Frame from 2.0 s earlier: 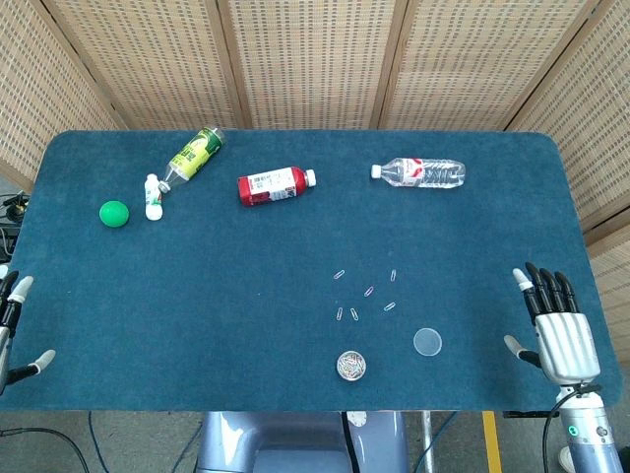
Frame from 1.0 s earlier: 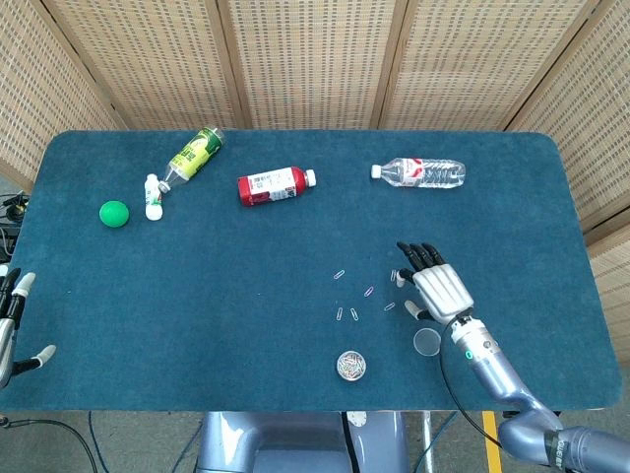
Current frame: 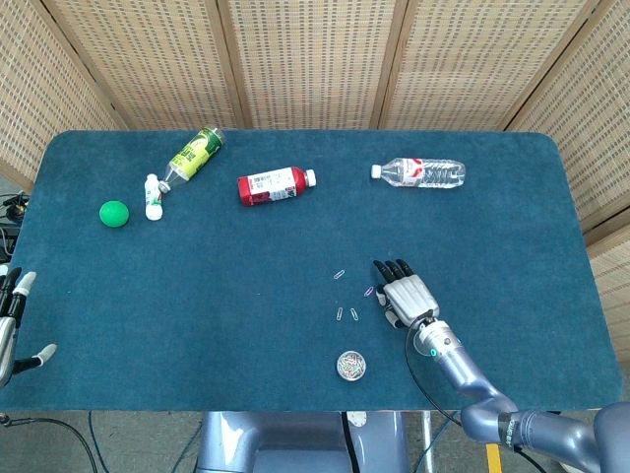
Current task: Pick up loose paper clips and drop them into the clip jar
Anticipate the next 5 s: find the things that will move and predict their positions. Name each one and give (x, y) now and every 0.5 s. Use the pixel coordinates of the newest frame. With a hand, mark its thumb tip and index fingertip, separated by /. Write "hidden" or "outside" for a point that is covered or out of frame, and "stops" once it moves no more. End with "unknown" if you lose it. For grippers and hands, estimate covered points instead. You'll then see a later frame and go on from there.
right robot hand: (388, 313)/(383, 304) (389, 313)/(386, 305) (390, 310)/(390, 305) (377, 312)/(378, 308) (357, 354)/(355, 350) (348, 369)/(346, 371) (351, 373)/(344, 375) (360, 341)/(351, 328) (384, 299)/(379, 282) (378, 291)/(375, 278) (371, 293)/(368, 284)

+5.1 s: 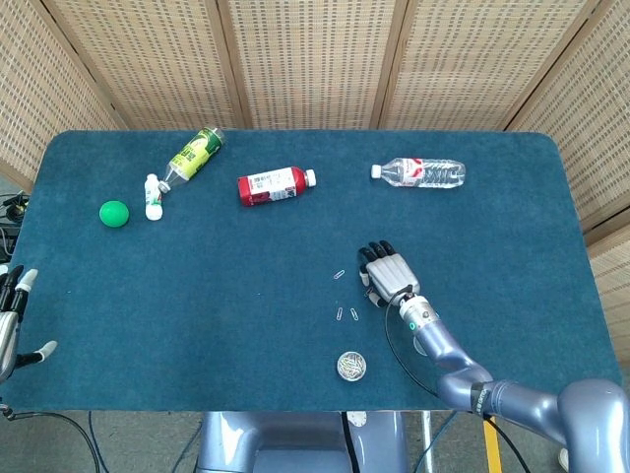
right robot hand: (370, 294)/(367, 285) (370, 296)/(366, 287) (369, 295)/(366, 289) (368, 296)/(369, 292) (365, 307)/(365, 303) (357, 335)/(356, 331) (350, 368)/(349, 364) (348, 371)/(345, 372) (353, 366)/(349, 361) (376, 304)/(373, 305) (397, 276)/(389, 276)

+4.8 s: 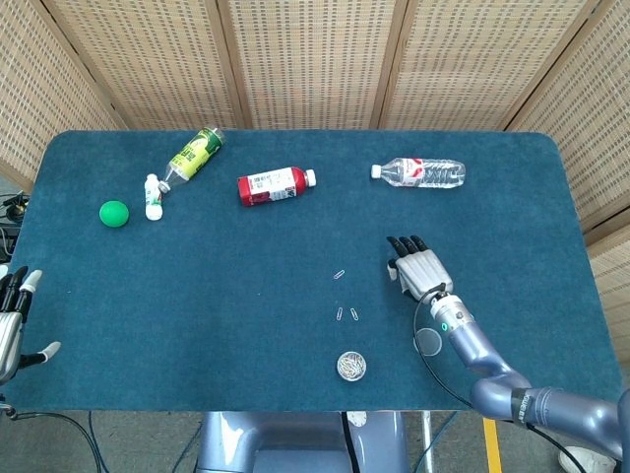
right robot hand: (401, 277)/(394, 279) (391, 275)/(381, 271) (391, 274)/(381, 267) (402, 274)/(395, 271) (406, 283)/(404, 285) (406, 283)/(401, 263) (395, 280)/(394, 266) (392, 281)/(391, 271) stops

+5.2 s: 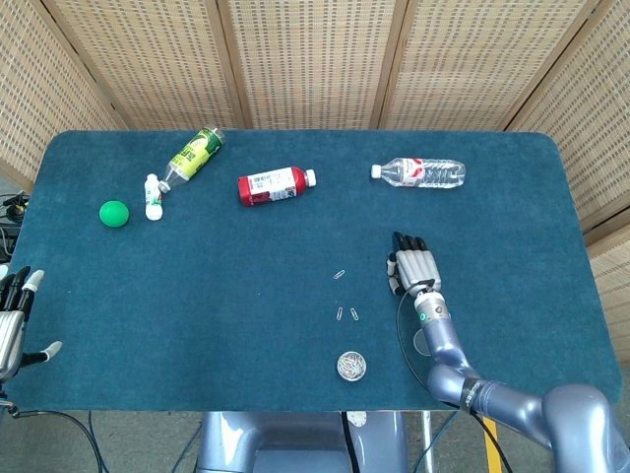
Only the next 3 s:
right robot hand: (391, 279)/(391, 274) (392, 276)/(392, 271) (388, 276)/(387, 271) (370, 297)/(369, 293) (356, 338)/(353, 334) (352, 365)/(350, 362) (348, 370)/(345, 373)

